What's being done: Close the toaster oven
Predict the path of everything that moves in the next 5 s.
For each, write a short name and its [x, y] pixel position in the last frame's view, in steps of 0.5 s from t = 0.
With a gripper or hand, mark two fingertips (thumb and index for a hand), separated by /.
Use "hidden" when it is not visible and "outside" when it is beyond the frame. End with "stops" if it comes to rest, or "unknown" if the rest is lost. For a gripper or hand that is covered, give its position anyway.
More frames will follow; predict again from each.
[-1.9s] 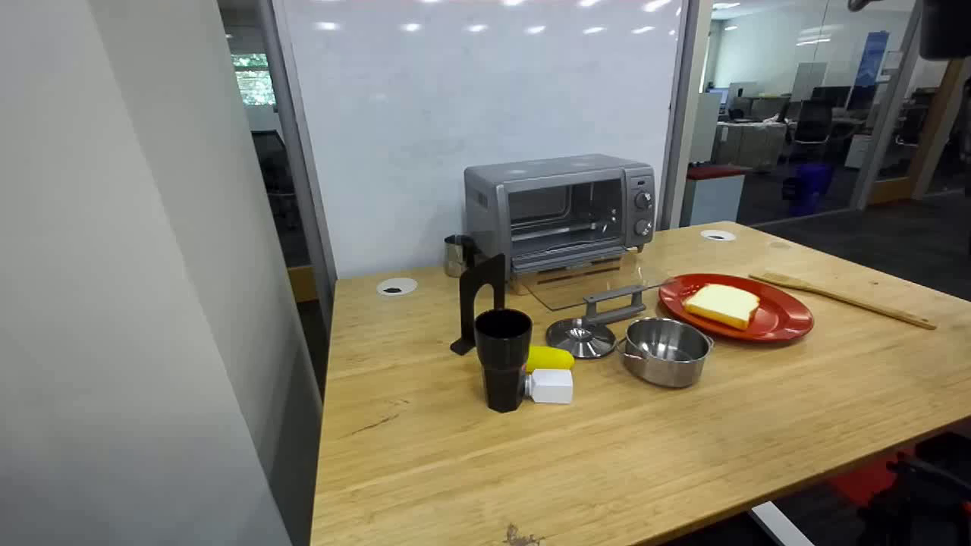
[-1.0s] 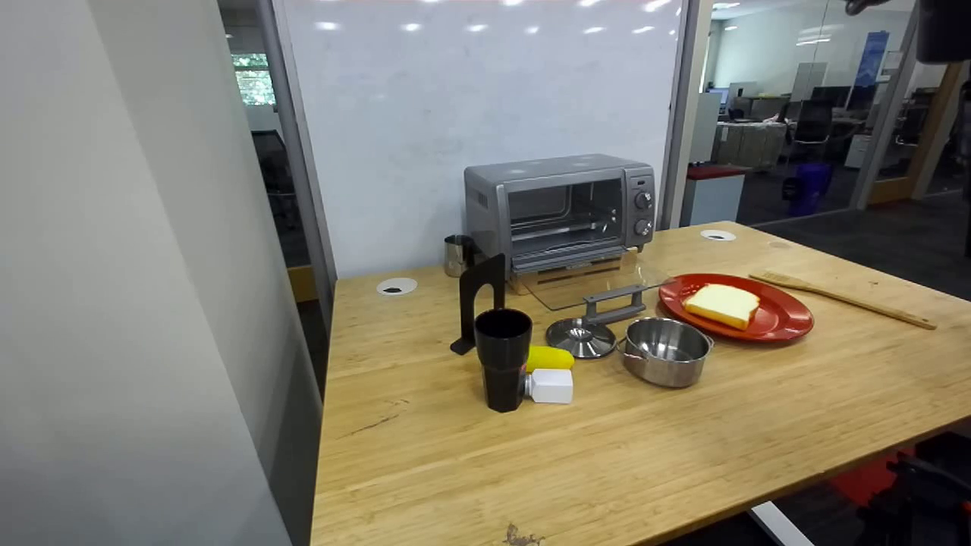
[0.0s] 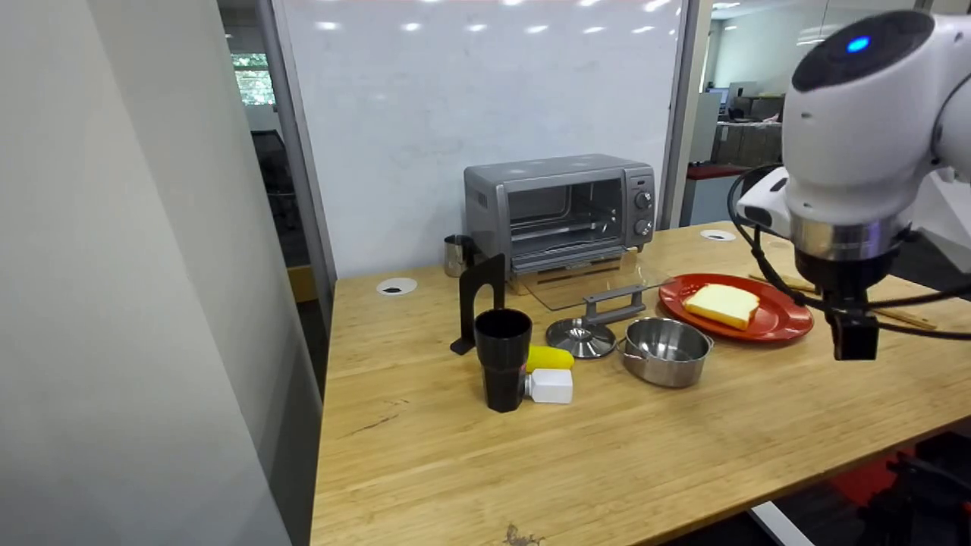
gripper: [822, 293]/[843, 352] [771, 261]/[794, 317] [741, 237]/[754, 291] [738, 236]/[750, 291] [730, 237]/[738, 291] [702, 245]/[706, 294] [672, 247]/[676, 293] [651, 253]/[658, 297] [648, 253]/[656, 295] [649, 247]/[658, 288] [642, 246]/[652, 286]

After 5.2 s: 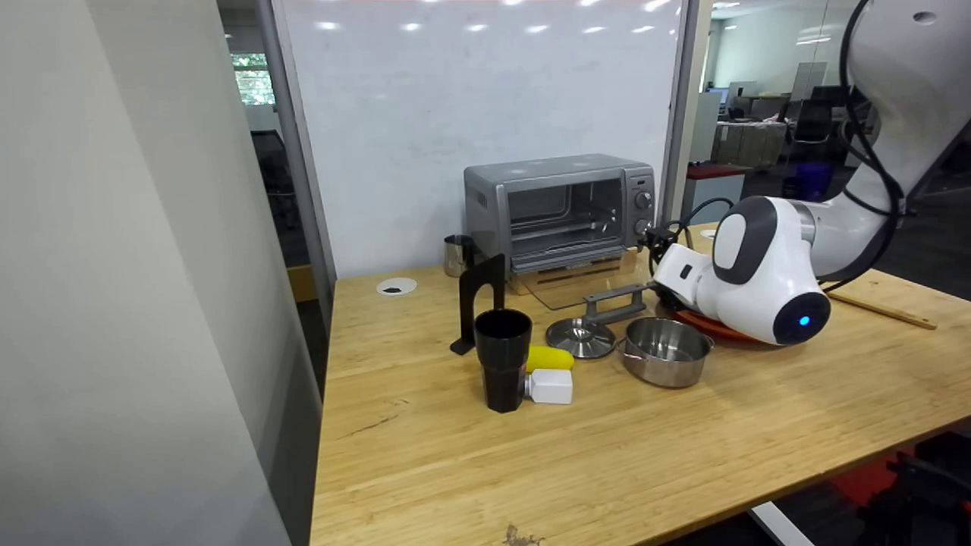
toaster oven glass door: [593, 288] [593, 288] [593, 288] [593, 287] [591, 283] [590, 282] [590, 278] [588, 259] [583, 245] [578, 232] [573, 221]
gripper: [640, 246]/[650, 286] [639, 245]/[649, 285] [639, 246]/[649, 285] [631, 245]/[640, 286] [631, 238]/[639, 277] [630, 239]/[638, 278] [632, 237]/[639, 275] [643, 210]/[643, 249] [657, 185]/[651, 225] [638, 176]/[632, 216] [626, 168]/[619, 207]

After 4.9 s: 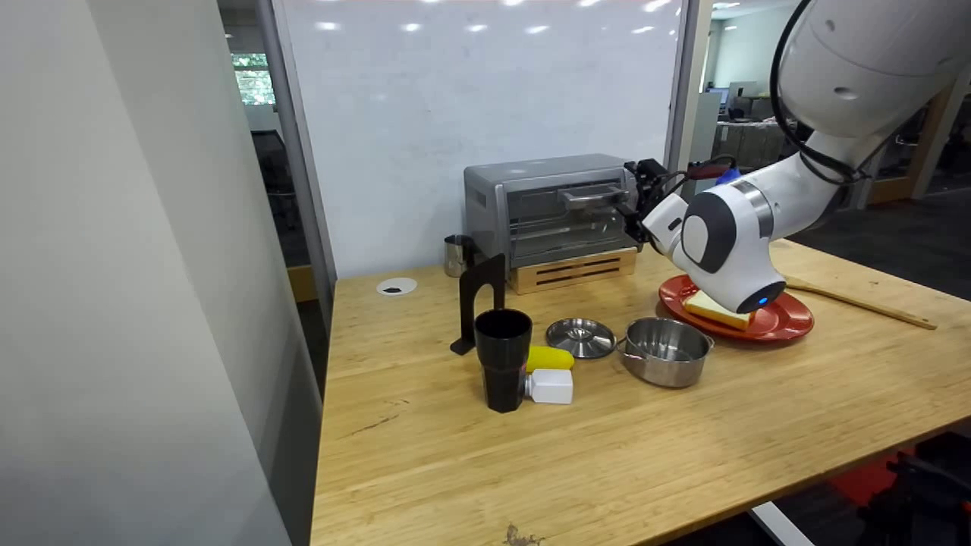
gripper: [627, 169]/[620, 208] [622, 164]/[615, 202] [623, 152]/[615, 190] [624, 134]/[612, 175] [649, 115]/[631, 162] [667, 140]/[644, 185] [687, 161]/[657, 202] [685, 177]/[652, 214] [666, 192]/[633, 226] [657, 205]/[626, 232] [657, 230]/[628, 257]

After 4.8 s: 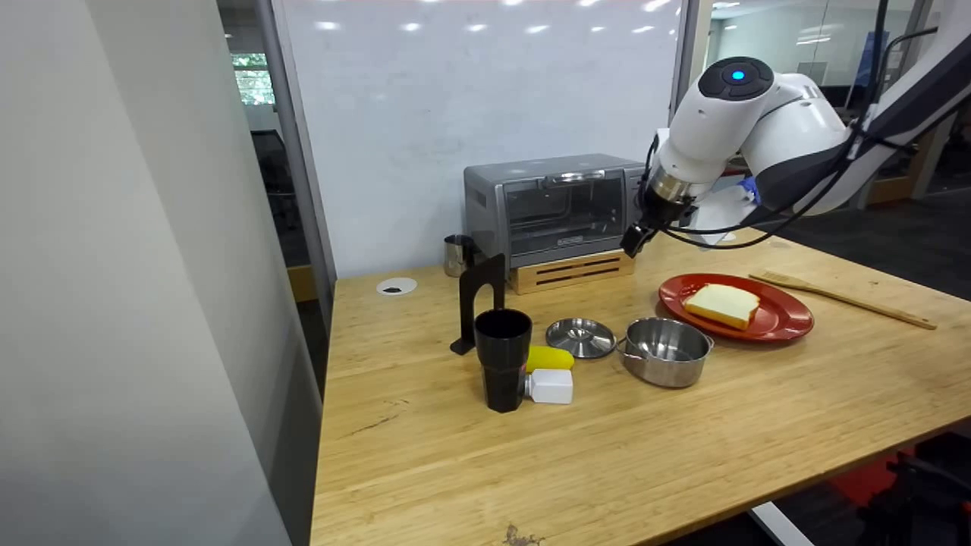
gripper: [659, 227]/[629, 254] [657, 230]/[628, 257] [629, 248]/[599, 268] [602, 295]/[571, 307] [587, 298]/[554, 306] [598, 268]/[564, 275] [602, 273]/[570, 279] [598, 284]/[567, 294] [595, 292]/[564, 304] [602, 314]/[576, 330] [600, 323]/[585, 338]

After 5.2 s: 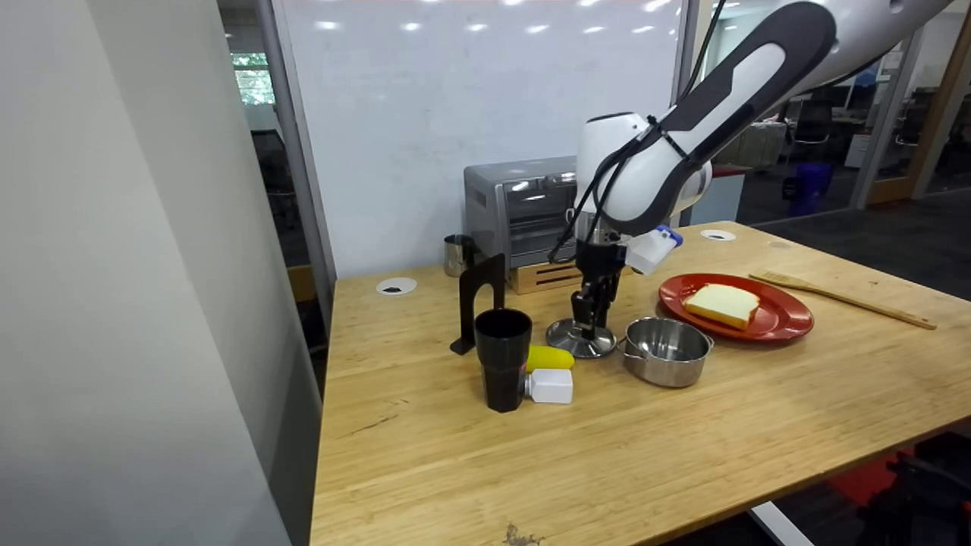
steel pot lid: [580, 338] [580, 337] [575, 330] [571, 314] [580, 291] [610, 300] [637, 310] [649, 314] [661, 317] [664, 324] [660, 333]
human hand: outside outside outside outside [798, 103]/[812, 106] [865, 101]/[877, 105] [924, 97]/[937, 103] [938, 90]/[950, 96] [951, 83]/[964, 89] [959, 80]/[969, 86] [965, 79]/[969, 86]
gripper: [598, 325]/[588, 337] [592, 332]/[592, 333] [586, 327]/[586, 328] [582, 310]/[581, 311] [591, 287]/[590, 288] [616, 291]/[615, 292] [659, 309]/[659, 309] [684, 314]/[683, 315] [684, 313]/[684, 314] [675, 322]/[674, 323] [671, 331]/[671, 331]

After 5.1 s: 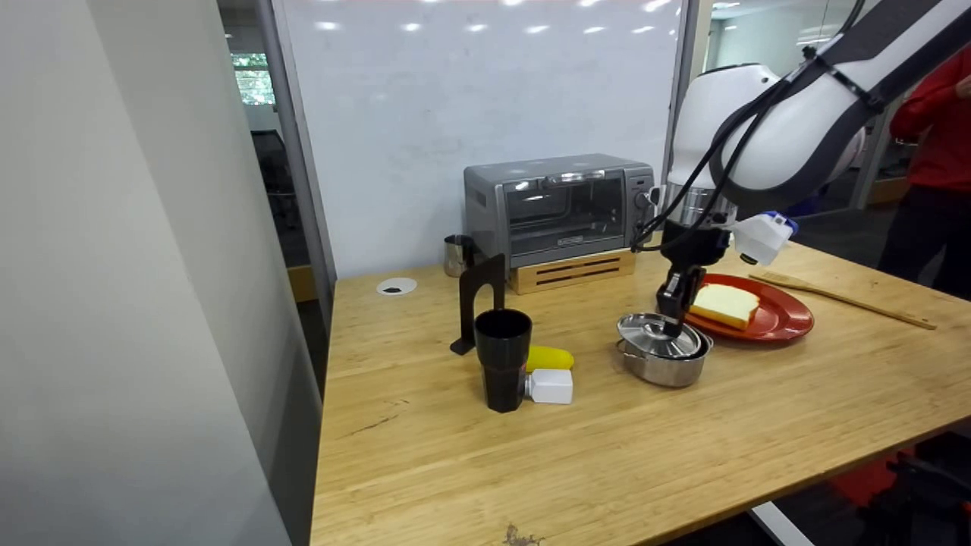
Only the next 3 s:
human hand: [966, 79]/[969, 86] [960, 58]/[969, 67] outside outside outside outside outside
gripper: [671, 332]/[671, 333] [671, 332]/[671, 333] [676, 335]/[673, 340] [689, 333]/[676, 352] [694, 324]/[677, 351] [720, 306]/[703, 329] [736, 271]/[715, 290]

